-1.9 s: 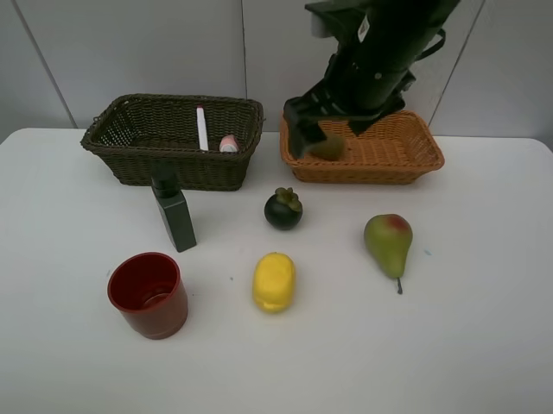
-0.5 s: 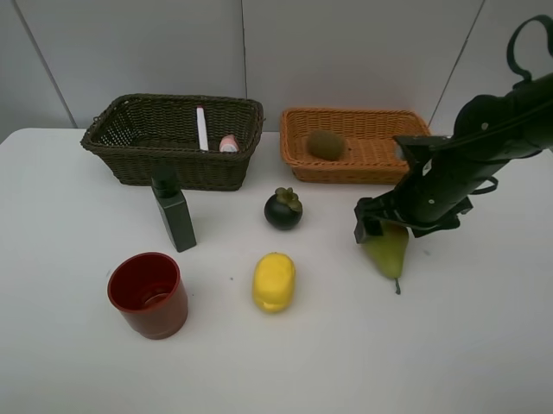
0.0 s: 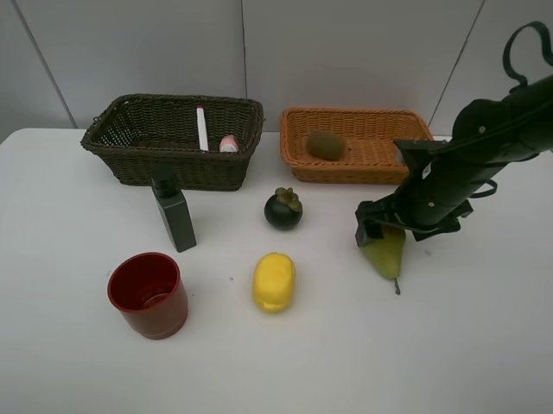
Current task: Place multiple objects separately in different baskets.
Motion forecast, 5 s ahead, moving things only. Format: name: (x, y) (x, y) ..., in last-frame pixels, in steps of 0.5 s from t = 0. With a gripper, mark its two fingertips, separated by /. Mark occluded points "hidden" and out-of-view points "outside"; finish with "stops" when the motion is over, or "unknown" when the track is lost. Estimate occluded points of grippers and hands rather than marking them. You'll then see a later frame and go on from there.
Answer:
green pear: (385, 244) (385, 244) (384, 244) (382, 244) (382, 230) (388, 168) (405, 123) (415, 102) (398, 119) (398, 135) (397, 138)
black robot gripper: (362, 245)/(416, 240) (355, 247)/(409, 240) (349, 254)/(405, 246) (352, 254)/(403, 246) (356, 238)/(403, 231) (361, 171)/(410, 165) (379, 123)/(427, 119) (392, 102)/(436, 99) (377, 118)/(417, 116) (378, 133)/(416, 132) (377, 135)/(417, 133)

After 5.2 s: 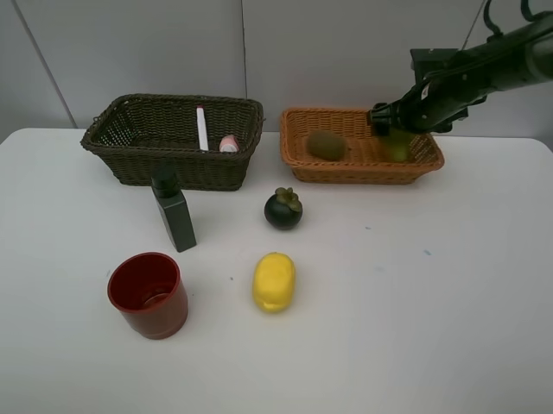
dark mangosteen: (283, 210) (283, 210) (283, 210) (283, 210) (283, 210) (283, 210) (283, 210) (283, 210) (284, 210) (286, 210) (289, 199)
black robot gripper: (376, 135)/(417, 133) (372, 135)/(421, 132) (363, 120)/(418, 117) (340, 118)/(401, 115) (285, 161)/(349, 153) (253, 217)/(313, 200) (256, 219)/(312, 203) (258, 220)/(311, 205) (261, 222)/(307, 208) (265, 219)/(304, 208) (267, 208)/(309, 196)

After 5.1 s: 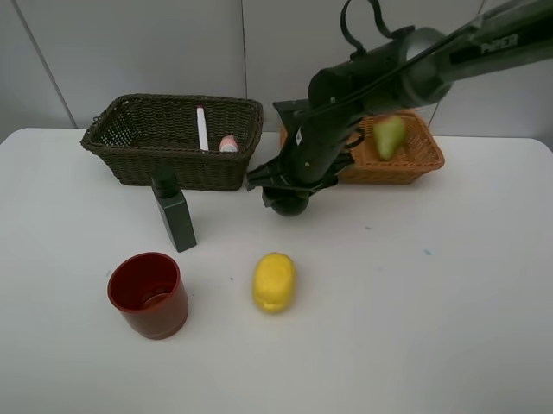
dark mangosteen: (289, 197) (303, 132) (358, 86) (366, 108) (366, 139) (363, 140) (364, 146) (368, 150) hidden hidden hidden
black robot gripper: (267, 206)/(309, 194) (279, 140)/(325, 130) (334, 89)/(379, 83) (345, 111)/(385, 106) (346, 143)/(383, 138) (343, 141)/(381, 136) (334, 142)/(383, 139) (325, 145)/(382, 142) (308, 175)/(372, 162) (291, 206)/(361, 183) (276, 237)/(347, 209)

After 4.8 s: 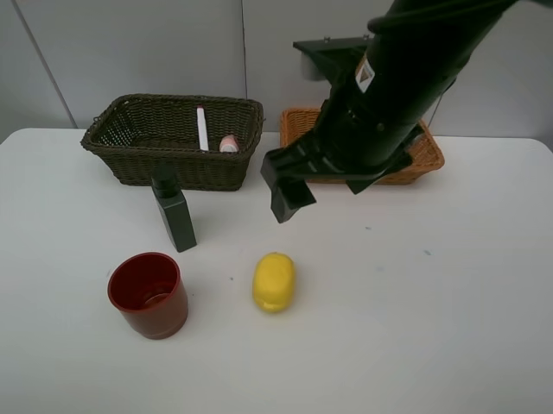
yellow lemon: (274, 282) (274, 282) (274, 282) (274, 282) (274, 282) (274, 283) (271, 286) (266, 289) (266, 289) (267, 278) (266, 245)
black robot gripper: (282, 222)/(355, 193) (269, 253)/(338, 226) (257, 284)/(321, 258) (246, 308)/(307, 283) (243, 307)/(303, 283) (240, 310)/(299, 286) (242, 309)/(293, 286) (246, 304)/(289, 285) (247, 304)/(289, 286) (247, 293)/(290, 274) (246, 260)/(292, 241)

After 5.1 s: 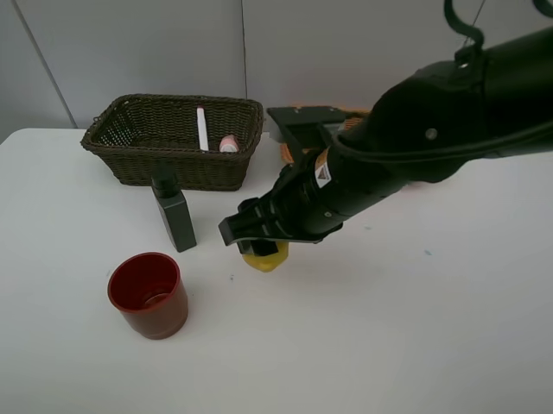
yellow lemon: (266, 240) (310, 186) (360, 162) (410, 138) (443, 121) (424, 128) (417, 130) (415, 138) (413, 143) (410, 147) (407, 150)
black robot gripper: (245, 255)/(292, 235) (291, 196)/(335, 180) (342, 168)/(384, 157) (393, 141)/(432, 133) (427, 122)/(464, 118) (410, 129)/(444, 126) (402, 131)/(437, 128) (400, 139)/(435, 135) (398, 142)/(435, 138) (399, 134)/(444, 130) (403, 119)/(457, 117)

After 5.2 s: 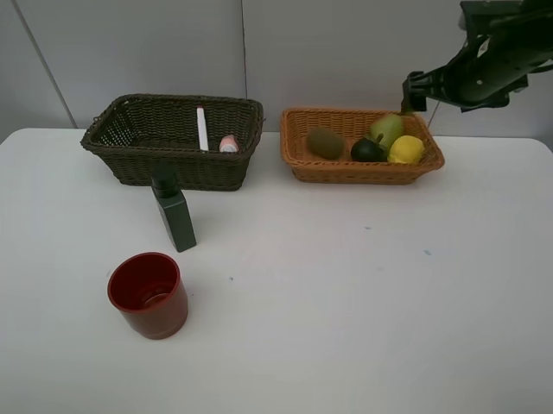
black robot gripper: (404, 113)/(462, 111) (461, 74)/(528, 71) outside outside outside outside outside outside outside outside outside

